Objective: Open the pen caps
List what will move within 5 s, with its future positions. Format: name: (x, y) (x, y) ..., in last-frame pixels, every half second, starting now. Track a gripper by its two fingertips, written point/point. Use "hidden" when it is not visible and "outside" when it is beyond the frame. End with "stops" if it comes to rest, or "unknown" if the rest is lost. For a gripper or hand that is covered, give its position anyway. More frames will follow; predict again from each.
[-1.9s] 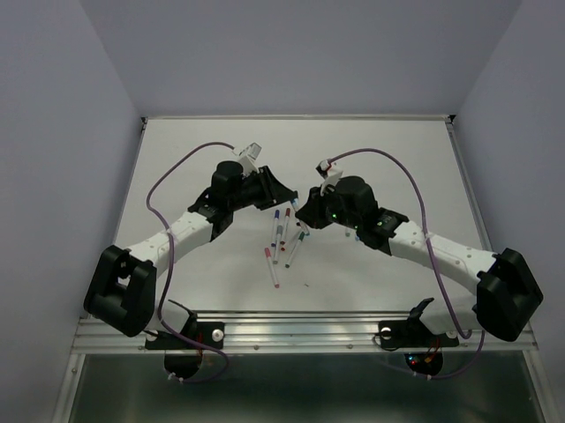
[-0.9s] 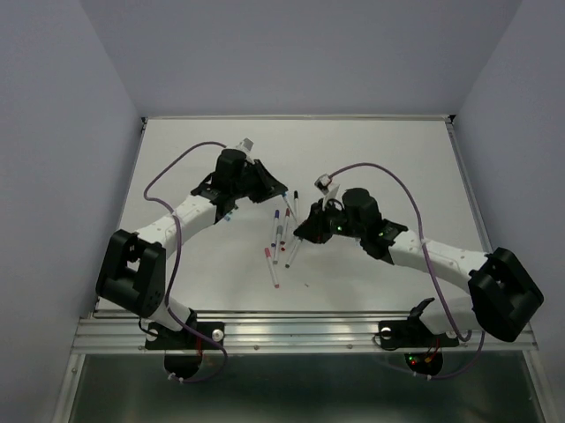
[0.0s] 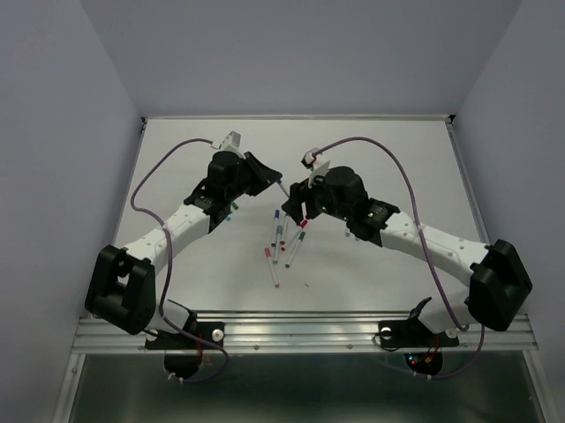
white pen with light blue ends: (289, 197) (294, 206) (309, 233) (326, 242) (337, 227) (337, 229) (337, 229) (337, 229) (337, 229) (337, 229) hidden
light blue pen cap: (278, 181) (279, 179) (261, 171) (239, 179) (247, 214) (247, 221) (253, 218) stops
white pen with dark green ends: (295, 250) (295, 250) (295, 250) (295, 250) (295, 250) (295, 250) (295, 250) (295, 250) (301, 251) (307, 245) (306, 229)
dark green pen cap: (302, 236) (302, 236) (302, 236) (302, 236) (302, 236) (302, 236) (302, 236) hidden hidden hidden (299, 212)
red pen cap: (304, 224) (304, 224) hidden (304, 224) (304, 224) (304, 224) (304, 224) hidden hidden hidden (292, 219)
robot's left gripper: (277, 175)/(279, 174) (278, 176)/(280, 175) (232, 146)/(234, 144) (239, 190)/(242, 188) (244, 216)/(247, 215) (244, 219)/(249, 217) (241, 221)/(253, 216) (232, 213)/(257, 202) (227, 210)/(252, 198) (246, 200)/(270, 191) (276, 197)/(296, 193)
robot's right gripper: (280, 207)/(296, 196) (283, 202)/(285, 200) (306, 263)/(308, 262) (324, 236)/(327, 236) (332, 226)/(344, 225) (319, 220)/(347, 218) (303, 233)/(331, 230) (285, 250)/(314, 246) (299, 248)/(302, 248) (314, 247)/(316, 247) (301, 222)/(303, 221)

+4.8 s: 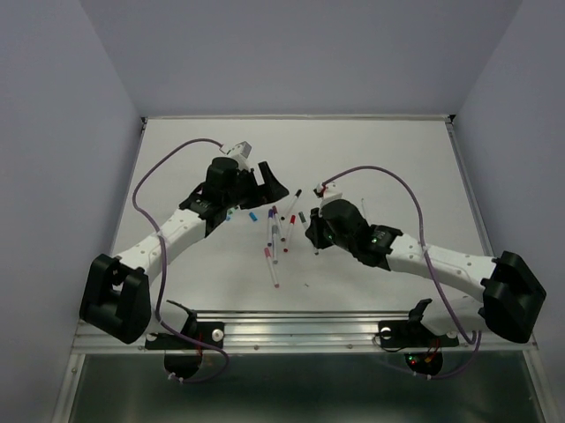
white pen with dark green ends: (309, 234) (302, 221) (299, 223) (286, 229) (273, 171) (290, 197) (299, 217) (318, 253) (325, 234) (327, 226) (327, 226)
dark green pen cap: (302, 217) (295, 204) (293, 207) (280, 213) (262, 159) (281, 183) (267, 170) (235, 153) (235, 202) (239, 220) (246, 218)
robot's left gripper: (267, 197)/(288, 192) (286, 200)/(300, 197) (297, 199)/(297, 199) (280, 207)/(282, 206) (259, 146)/(261, 145) (281, 179)/(283, 178) (284, 182)/(287, 181) (233, 139)/(235, 137) (235, 213)/(238, 212) (233, 227)/(236, 225) (230, 228)/(247, 218)
robot's right gripper: (307, 231)/(309, 230) (299, 217)/(301, 216) (296, 216)/(298, 215) (283, 240)/(284, 239) (290, 269)/(291, 268) (280, 204)/(304, 191) (288, 210)/(290, 209) (313, 260)/(316, 258) (319, 230)/(322, 229) (322, 225)/(330, 224) (302, 224)/(329, 217)

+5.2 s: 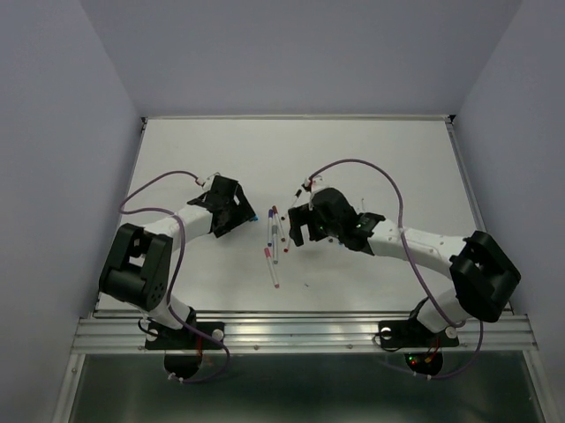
white pen with pink ends: (272, 268) (272, 268) (262, 271) (278, 270) (277, 243) (279, 223) (282, 222) (282, 222) (283, 228) (281, 220) (279, 207)
pink pen cap: (267, 253) hidden hidden hidden (268, 227) (270, 208) (273, 206) (273, 206) (274, 213) (274, 204) (272, 191)
robot's left gripper: (230, 229)/(251, 216) (216, 217)/(240, 202) (204, 216)/(226, 199) (214, 215)/(236, 199) (248, 209)/(266, 199) (264, 203)/(274, 198) (269, 203)/(275, 199) (273, 202)/(275, 201) (274, 208)/(276, 207) (234, 154)/(236, 152) (259, 176)/(261, 175)
robot's right gripper: (289, 234)/(314, 223) (257, 273)/(281, 258) (263, 271)/(272, 266) (276, 270)/(278, 269) (277, 224)/(278, 223) (276, 225)/(277, 224) (278, 221)/(279, 221) (276, 222)/(277, 221) (280, 232)/(280, 231) (294, 294)/(294, 294) (272, 232)/(293, 216)

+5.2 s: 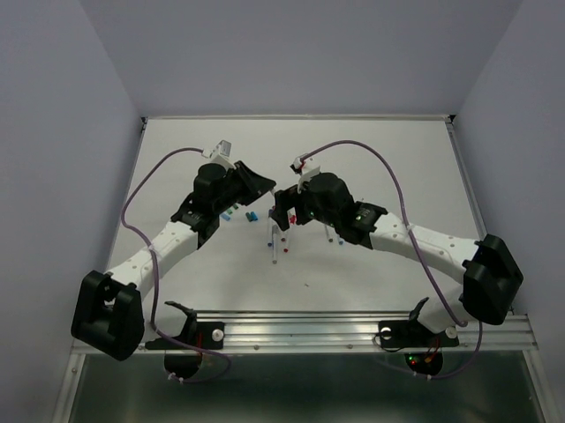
white pen with pink ends: (278, 202) (279, 199) (292, 201) (311, 243) (339, 231) (344, 223) stops
pink pen cap: (272, 186) (272, 185) (285, 186) hidden hidden hidden hidden (226, 226) stops
robot's left gripper: (271, 183)/(273, 182) (274, 181)/(276, 180) (283, 182)/(285, 181) (239, 122)/(242, 120) (238, 178)/(241, 177) (230, 201)/(233, 199) (232, 213)/(236, 211) (231, 219)/(247, 212) (224, 214)/(249, 203) stops
robot's right gripper: (271, 213)/(296, 199) (276, 205)/(277, 204) (285, 210)/(288, 209) (307, 264)/(310, 262) (341, 232)/(344, 232) (348, 223)/(351, 224) (341, 223)/(351, 223) (323, 215)/(351, 215) (280, 231)/(308, 225) (287, 242)/(315, 235) (286, 239)/(311, 233)

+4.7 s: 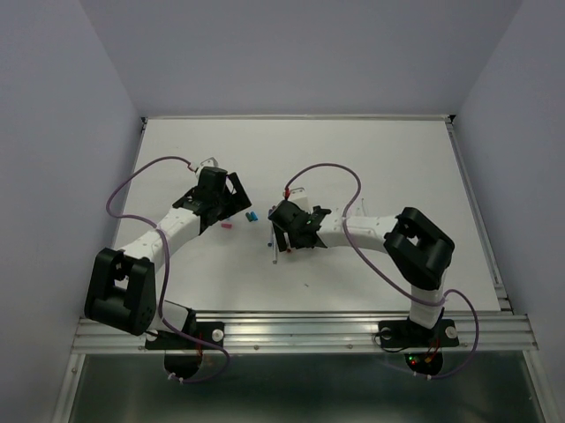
white pen with red ends: (290, 234) (290, 234) (293, 233) (300, 234) (290, 226) (286, 220) (284, 218) (283, 216) (285, 221) (307, 265) (311, 248)
red pen cap: hidden hidden hidden hidden (283, 210) (279, 204) (277, 202) (277, 199) (279, 204) (261, 157) hidden
robot's left gripper: (223, 213)/(248, 202) (223, 214)/(247, 202) (220, 212)/(245, 201) (230, 205)/(254, 195) (261, 197)/(282, 190) (272, 197)/(286, 192) (276, 197)/(286, 194) (280, 195)/(283, 194) (281, 199)/(284, 198) (256, 139)/(259, 137) (239, 186)/(242, 184)
robot's right gripper: (287, 241)/(315, 234) (283, 238)/(306, 233) (291, 235)/(296, 234) (299, 235)/(300, 235) (290, 225)/(291, 225) (285, 218)/(285, 218) (282, 215)/(283, 215) (281, 214)/(282, 214) (283, 224)/(283, 224) (297, 294)/(297, 294) (303, 253)/(303, 253)

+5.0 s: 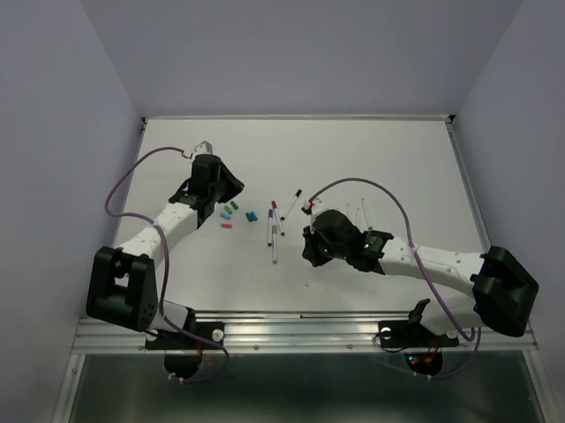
white pen with red ends: (311, 249) (313, 234) (318, 225) hidden hidden hidden hidden hidden hidden hidden hidden
white pen with black cap: (291, 204) (291, 204) (291, 204) (291, 204) (291, 205) (295, 207) (303, 215) (295, 217) (290, 218) stops
robot's left gripper: (239, 186)/(242, 184) (236, 212)/(241, 209) (230, 221)/(247, 211) (227, 214)/(250, 201) (227, 214)/(250, 200) (227, 213)/(250, 200) (240, 211)/(262, 199) (266, 205)/(285, 197) (276, 200)/(288, 194) (284, 197)/(285, 197) (282, 200)/(284, 199)
robot's right gripper: (303, 253)/(303, 253) (305, 238)/(305, 238) (309, 228)/(315, 227) (292, 211)/(315, 212) (285, 203)/(305, 207) (297, 208)/(298, 208) (307, 216)/(308, 216) (291, 217)/(291, 216) (287, 219)/(288, 219) (284, 220)/(285, 220) (285, 226)/(286, 225)

